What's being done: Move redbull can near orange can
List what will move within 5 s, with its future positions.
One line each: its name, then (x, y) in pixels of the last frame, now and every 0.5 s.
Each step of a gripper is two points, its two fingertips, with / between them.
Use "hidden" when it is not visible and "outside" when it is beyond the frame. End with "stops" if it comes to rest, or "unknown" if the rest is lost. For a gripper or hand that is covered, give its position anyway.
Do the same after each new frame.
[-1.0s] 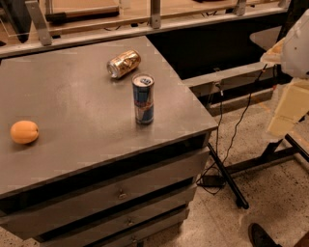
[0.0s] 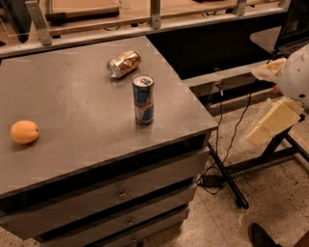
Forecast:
robot gripper: (245, 144)/(253, 72) (224, 149)/(233, 79) (218, 145)/(230, 79) (208, 141)/(223, 80) (190, 136)/(205, 82) (184, 136)/(195, 82) (177, 136)/(186, 83) (169, 135)/(175, 83) (154, 133)/(163, 82) (141, 123)/(149, 88) (138, 117)/(145, 90)

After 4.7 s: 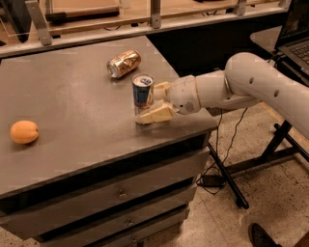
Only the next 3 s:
red bull can: (143, 99) (143, 97) (153, 84) (159, 69) (161, 60) (157, 56) (149, 54)
robot gripper: (137, 119)/(145, 90) (138, 116)/(144, 91) (146, 102)/(153, 81) (151, 85)/(159, 67) (152, 75)/(160, 60) (149, 70)/(156, 56) (141, 68)/(148, 55)

